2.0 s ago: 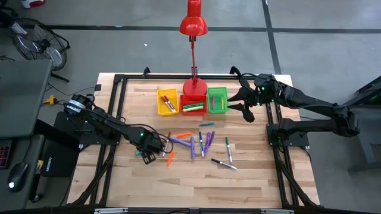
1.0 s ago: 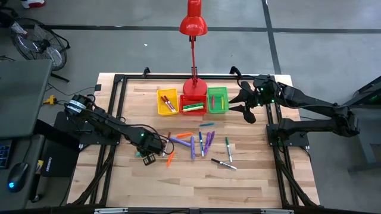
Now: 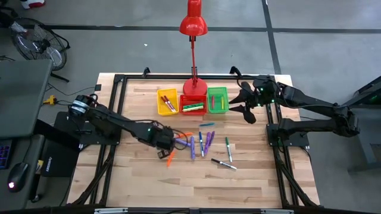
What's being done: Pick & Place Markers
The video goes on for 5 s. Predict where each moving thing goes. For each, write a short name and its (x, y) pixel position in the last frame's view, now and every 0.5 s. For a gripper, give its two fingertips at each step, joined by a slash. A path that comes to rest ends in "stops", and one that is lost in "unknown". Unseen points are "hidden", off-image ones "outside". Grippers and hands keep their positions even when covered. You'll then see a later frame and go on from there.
teal highlighter: hidden (194, 109) (201, 99) (204, 96) (204, 96) (204, 96) (205, 96) (207, 94) (207, 94) (199, 97) (196, 96)
robot's left gripper: (164, 138)/(165, 140) (192, 111)/(193, 113) (203, 95)/(205, 97) (204, 95)/(206, 97) (205, 96)/(206, 98) (205, 96)/(207, 99) (205, 95)/(207, 100) (200, 92)/(203, 97) (168, 89)/(171, 93) (162, 93)/(166, 97) (160, 92)/(163, 96)
robot's right gripper: (229, 109)/(229, 104) (221, 111)/(220, 105) (216, 104)/(214, 97) (209, 99)/(207, 91) (206, 97)/(204, 90) (205, 94)/(204, 91) (205, 94)/(204, 92) (206, 90)/(206, 88) (208, 92)/(208, 90) (193, 93)/(193, 91) (193, 89)/(194, 88)

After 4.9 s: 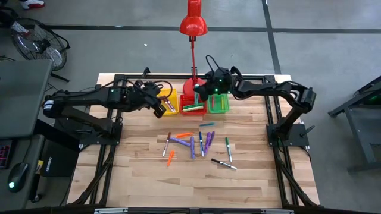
teal highlighter: (196, 95) (196, 99) (195, 100) (194, 103) (193, 109) stops
robot's left gripper: (160, 92)/(164, 96) (161, 95)/(164, 99) (161, 96)/(164, 101) (161, 97)/(164, 102) (161, 98)/(164, 103) (160, 99)/(163, 104) (155, 98)/(158, 103) (153, 103)/(156, 108) (152, 111)/(154, 115) (153, 117)/(156, 121) (154, 119)/(156, 123)
robot's right gripper: (193, 89)/(194, 88) (190, 97)/(191, 95) (190, 99)/(190, 97) (190, 102)/(190, 100) (188, 105)/(188, 103) (188, 108)/(188, 105) (184, 102)/(185, 96) (191, 100)/(191, 95) (194, 107)/(195, 102) (215, 111)/(216, 107) (225, 127)/(227, 123)

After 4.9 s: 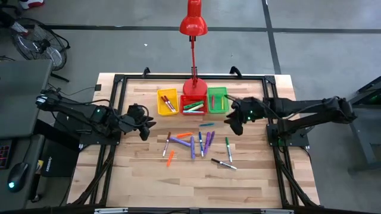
green-capped marker: (229, 149) (229, 149) (229, 149) (229, 149) (229, 149) (229, 149) (229, 146) (224, 131) (216, 117) (205, 103) (199, 97)
robot's left gripper: (154, 119)/(156, 122) (154, 119)/(156, 123) (155, 120)/(157, 124) (155, 121)/(157, 126) (156, 123)/(157, 127) (154, 123)/(156, 127) (154, 123)/(156, 127) (158, 120)/(159, 125) (167, 110)/(169, 116) (185, 100)/(185, 104) (196, 93)/(198, 97)
robot's right gripper: (224, 122)/(226, 118) (230, 135)/(233, 132) (231, 147)/(235, 145) (229, 155)/(233, 153) (227, 157)/(232, 156) (230, 157)/(232, 156) (230, 156)/(231, 156) (228, 141)/(229, 141) (214, 114)/(215, 114) (204, 103)/(204, 102) (200, 103)/(200, 102)

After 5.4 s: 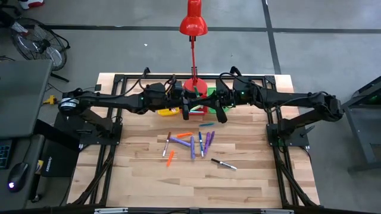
green-capped marker: (199, 97) (199, 98) (195, 98) (192, 97) (186, 95) (172, 87) (166, 94) (168, 101) stops
robot's left gripper: (203, 94)/(204, 98) (203, 95)/(204, 97) (204, 96)/(204, 98) (203, 96)/(203, 97) (188, 88)/(189, 89) (173, 85)/(174, 85) (165, 87)/(166, 86) (168, 96)/(169, 96) (164, 100)/(166, 99) (167, 100)/(168, 99) (166, 99)/(170, 97)
robot's right gripper: (200, 103)/(200, 102) (200, 103)/(200, 103) (200, 104)/(200, 102) (207, 102)/(207, 96) (226, 93)/(228, 88) (233, 94)/(235, 89) (233, 95)/(236, 90) (234, 98)/(236, 92) (234, 101)/(235, 95) stops

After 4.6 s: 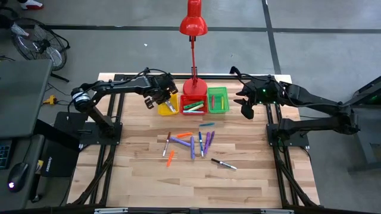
robot's left gripper: (166, 100)/(168, 99) (165, 98)/(169, 96) (158, 102)/(163, 101) (160, 122)/(165, 122) (165, 133)/(170, 134) (162, 139)/(170, 141) (162, 141)/(170, 143) (163, 146)/(171, 148) (163, 150)/(170, 152) (165, 150)/(168, 151) (165, 150)/(167, 151)

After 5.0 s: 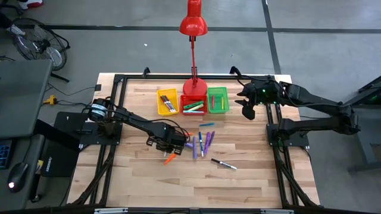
brown-capped marker: (168, 144) (168, 144) (167, 143) hidden hidden hidden hidden hidden hidden hidden (168, 100)
robot's left gripper: (165, 150)/(167, 151) (165, 150)/(166, 150) (162, 148)/(163, 148) (162, 146)/(163, 147) (166, 136)/(167, 136) (166, 123)/(167, 123) (164, 105)/(165, 105) (166, 97)/(167, 97) (169, 96)/(170, 96) (171, 104)/(172, 104) (171, 106)/(172, 106)

